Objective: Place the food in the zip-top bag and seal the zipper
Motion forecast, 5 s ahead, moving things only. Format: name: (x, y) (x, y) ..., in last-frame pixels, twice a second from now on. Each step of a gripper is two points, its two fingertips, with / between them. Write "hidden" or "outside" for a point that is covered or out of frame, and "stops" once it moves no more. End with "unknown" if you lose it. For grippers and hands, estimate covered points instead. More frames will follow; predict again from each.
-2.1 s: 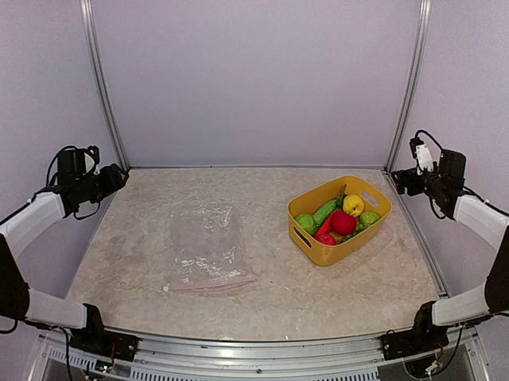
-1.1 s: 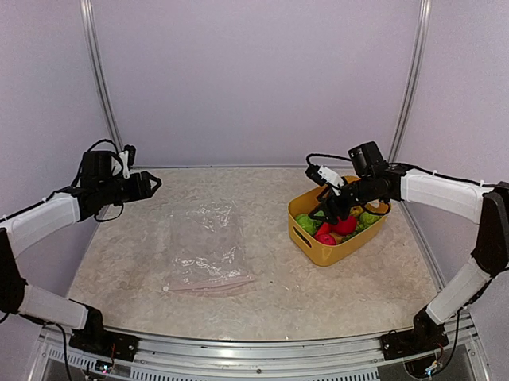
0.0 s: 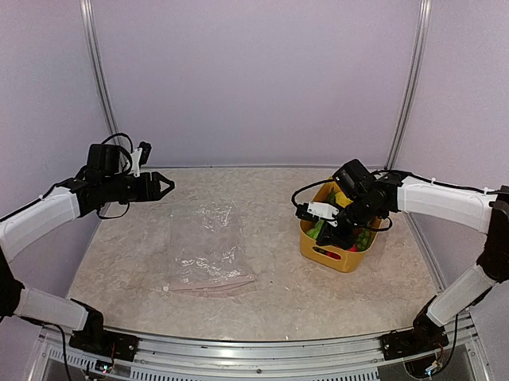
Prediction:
clear zip-top bag: (207, 247) (207, 247) (207, 247) (207, 246) (205, 236) (206, 203) (222, 187) (235, 181) (237, 181) (236, 182) (231, 184)
yellow lemon-like fruit: (344, 199) (311, 206) stops
orange carrot with green leaves: (330, 220) (313, 225) stops
round green cabbage: (317, 236) (319, 252) stops
green pear: (365, 210) (331, 206) stops
robot's left gripper: (160, 187)/(174, 186) (208, 234)/(221, 249) (220, 270)/(228, 284) (207, 281)/(214, 295) (199, 272)/(199, 272) (197, 204)/(197, 204) (222, 185)/(222, 185) (237, 180)/(237, 180) (224, 174)/(240, 171) (230, 169)/(235, 169) (224, 166)/(224, 166)
robot's right gripper: (318, 244)/(318, 243) (337, 263)/(336, 257) (336, 248)/(339, 225) (340, 212)/(351, 194) (338, 212)/(348, 195) (328, 183)/(336, 170) (263, 173)/(273, 162) (248, 166)/(259, 159) (246, 161)/(247, 161) (247, 167)/(247, 167) (259, 181)/(268, 175)

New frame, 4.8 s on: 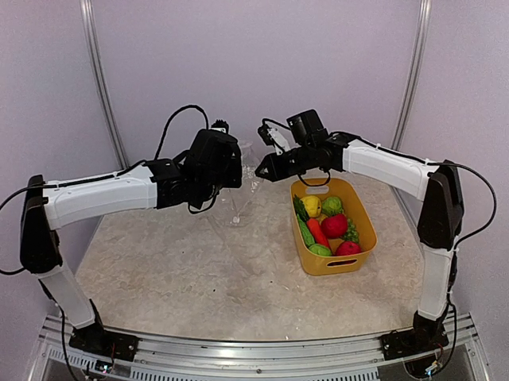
clear zip-top bag: (237, 186) (217, 179) (220, 193) (223, 197) (227, 197) (243, 190) (247, 187) (242, 188) (233, 186) (239, 188) (240, 188)
red tomato: (334, 226) (334, 226) (334, 226) (334, 227) (325, 191) (286, 165) (272, 164) (269, 167) (258, 171) (255, 182) (252, 187)
robot's left gripper: (228, 164)/(228, 164) (215, 166)/(215, 166) (226, 176)/(226, 176) (229, 180)/(229, 180) (236, 184)/(236, 184) (255, 170)/(255, 170) (260, 166)/(260, 166) (258, 153)/(258, 153) (258, 154)/(258, 154) (244, 162)/(244, 162) (244, 163)/(244, 163)
robot's right gripper: (256, 174)/(260, 173) (308, 192)/(320, 174) (334, 221)/(345, 201) (332, 231)/(342, 213) (327, 204)/(336, 190) (288, 165)/(291, 151) (273, 166)/(277, 157) (271, 172)/(279, 163) (257, 171)/(270, 159) (269, 163)/(283, 150) (272, 171)/(273, 170)

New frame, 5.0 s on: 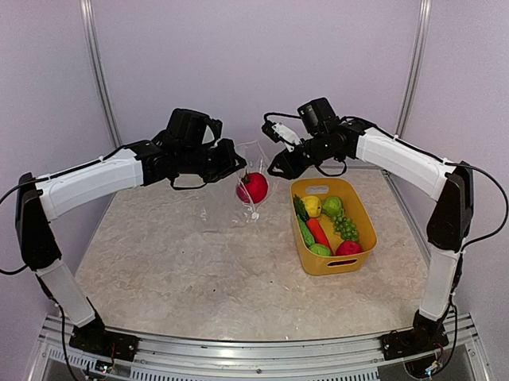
clear zip-top bag: (240, 188) (244, 173) (232, 167) (215, 169) (217, 183) (223, 190) (225, 191) stops
red tomato: (252, 187) (242, 187) (230, 204) (219, 213) (202, 219) (198, 220) stops
yellow lemon-like fruit: (310, 206) (310, 206) (310, 206) (310, 206) (310, 206) (310, 206) (310, 206) (309, 206) (315, 206) (300, 177) (253, 170)
robot's left gripper: (244, 163)/(244, 163) (223, 160)/(223, 160) (219, 139)/(219, 139) (207, 148)/(207, 148) (198, 147)/(198, 147) (227, 169)/(227, 169) (229, 169)/(229, 169) (230, 171)/(230, 171) (231, 172)/(231, 172) (232, 170)/(232, 170) (235, 169)/(235, 169)
robot's right gripper: (269, 172)/(276, 167) (271, 152)/(272, 151) (260, 150)/(264, 148) (301, 156)/(307, 150) (326, 198)/(335, 187) (320, 209)/(330, 196) (312, 205)/(322, 194) (305, 210)/(314, 199) (310, 209)/(318, 201) (310, 179)/(316, 168) (261, 165)/(263, 152)

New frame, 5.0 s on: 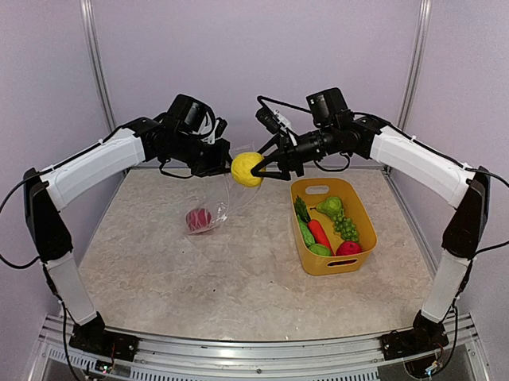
clear zip-top bag: (227, 193) (227, 194) (227, 196) (224, 191) (218, 186) (218, 186) (216, 187) (217, 190) (218, 190) (221, 189) (233, 184)
red tomato: (198, 220) (197, 221) (197, 224) (195, 222) (195, 222) (196, 222) (196, 222) (196, 222) (196, 221) (198, 222) (218, 225)
yellow lemon-like fruit: (248, 169) (252, 179) (249, 185) (217, 208) (204, 216) (203, 217) (202, 219) (202, 221) (202, 221) (204, 220) (222, 220)
orange carrot with green leaves: (313, 225) (313, 225) (313, 225) (313, 225) (313, 225) (313, 225) (313, 225) (315, 227) (316, 227) (317, 193) (308, 117)
robot's left gripper: (236, 169)/(236, 169) (238, 169)/(238, 169) (240, 169)/(240, 169) (232, 166)/(232, 166) (217, 158)/(217, 158) (216, 161)/(216, 161) (214, 165)/(214, 165) (214, 172)/(214, 172) (215, 171)/(215, 171) (219, 166)/(219, 166) (233, 156)/(233, 156)
robot's right gripper: (254, 171)/(256, 159) (252, 184)/(259, 172) (245, 185)/(255, 171) (247, 174)/(259, 155) (297, 175)/(306, 164) (318, 202)/(326, 194) (314, 224)/(322, 217) (310, 228)/(319, 221) (311, 230)/(320, 225) (312, 208)/(320, 204) (309, 105)/(317, 100)

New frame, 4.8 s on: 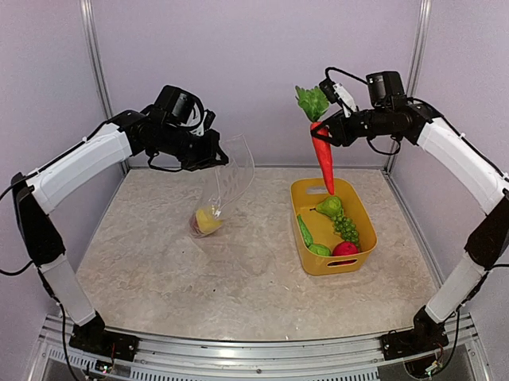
clear zip-top bag: (224, 187) (250, 180) (254, 187) (251, 186) (248, 184) (220, 181) (203, 187) (212, 199) (212, 200) (214, 201) (220, 200)
red tomato: (202, 224) (251, 229) (254, 233) (253, 233) (252, 233) (214, 228) (183, 228) (190, 235) stops
yellow lemon-like fruit: (208, 220) (251, 219) (254, 223) (253, 223) (251, 222) (216, 217) (190, 220) (201, 228) stops
orange carrot with green leaves: (320, 133) (283, 84) (251, 83) (257, 153) (258, 191) (227, 192) (205, 201) (216, 213) (217, 214) (218, 214) (221, 214)
round green cabbage: (319, 252) (319, 252) (319, 252) (319, 252) (319, 252) (319, 252) (319, 252) (319, 252) (318, 249) (312, 231) (293, 182)
robot's left gripper: (227, 161)/(227, 161) (240, 150)/(240, 150) (245, 154)/(245, 154) (239, 155)/(239, 155) (236, 154)/(236, 154) (211, 147)/(211, 147) (204, 159)/(204, 159) (211, 167)/(211, 167) (210, 174)/(210, 174) (210, 174)/(210, 174) (214, 170)/(214, 170)
robot's right gripper: (313, 133)/(321, 128) (275, 85)/(282, 80) (242, 85)/(248, 78) (239, 136)/(250, 120) (249, 119)/(262, 98) (310, 145)/(320, 131) (328, 214)/(334, 198) (330, 249)/(332, 228) (322, 259)/(324, 244) (321, 253)/(324, 242) (323, 197)/(327, 182)

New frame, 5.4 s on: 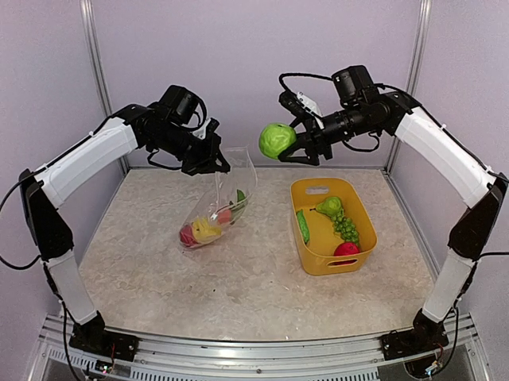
round green cabbage: (278, 141) (249, 184) (231, 215) (231, 217) (231, 218) (230, 215) (230, 213) (231, 215) stops
robot's left gripper: (229, 169)/(229, 169) (231, 165)/(231, 165) (231, 168)/(231, 168) (230, 169)/(230, 169) (222, 173)/(230, 170) (221, 166)/(221, 166) (218, 166)/(218, 166) (218, 169)/(218, 169) (215, 171)/(215, 171) stops
robot's right gripper: (281, 158)/(283, 139) (249, 178)/(253, 156) (254, 179)/(258, 154) (250, 208)/(245, 184) (238, 204)/(238, 204) (239, 208)/(236, 194) (305, 165)/(307, 150) (334, 207)/(337, 195) (332, 213)/(336, 195) stops

